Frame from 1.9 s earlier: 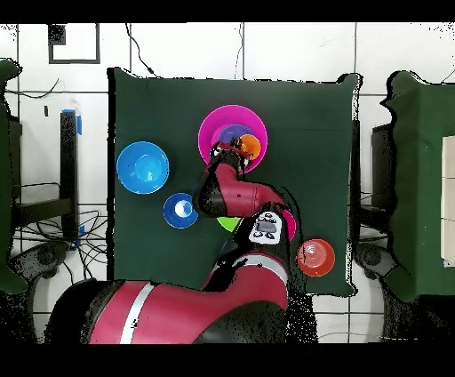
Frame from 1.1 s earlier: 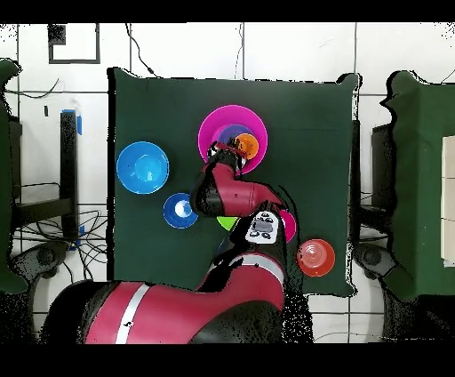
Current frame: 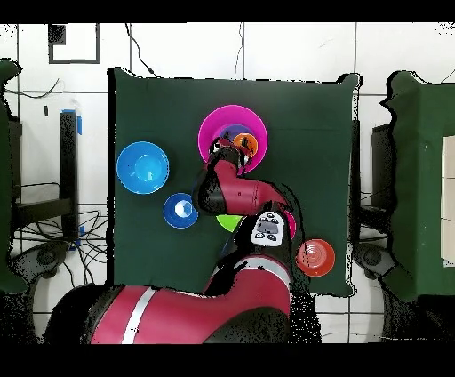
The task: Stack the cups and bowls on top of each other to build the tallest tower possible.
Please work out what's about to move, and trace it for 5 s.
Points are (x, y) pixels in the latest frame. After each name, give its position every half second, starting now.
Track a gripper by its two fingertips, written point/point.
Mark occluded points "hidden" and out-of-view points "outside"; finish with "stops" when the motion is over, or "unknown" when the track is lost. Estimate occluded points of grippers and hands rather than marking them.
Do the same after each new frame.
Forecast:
gripper: (234, 133)/(246, 138) (235, 126)/(248, 132) (239, 122)/(253, 129) (245, 122)/(258, 130) (254, 132)/(268, 141) (248, 146)/(262, 155) (227, 154)/(241, 164) (222, 169)/(235, 178) (229, 190)/(241, 200) (229, 196)/(240, 207) (216, 196)/(227, 206)

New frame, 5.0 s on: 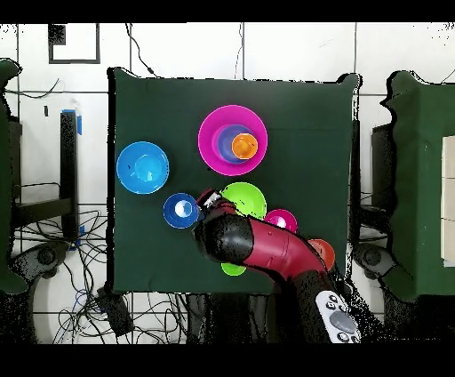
gripper: (214, 196)/(225, 206) (205, 197)/(216, 207) (202, 199)/(214, 208) (207, 201)/(219, 210) (221, 204)/(232, 212) (222, 209)/(233, 218) (216, 218)/(227, 226) (219, 222)/(230, 230) (232, 232)/(244, 241) (238, 238)/(250, 248) (232, 243)/(244, 252)

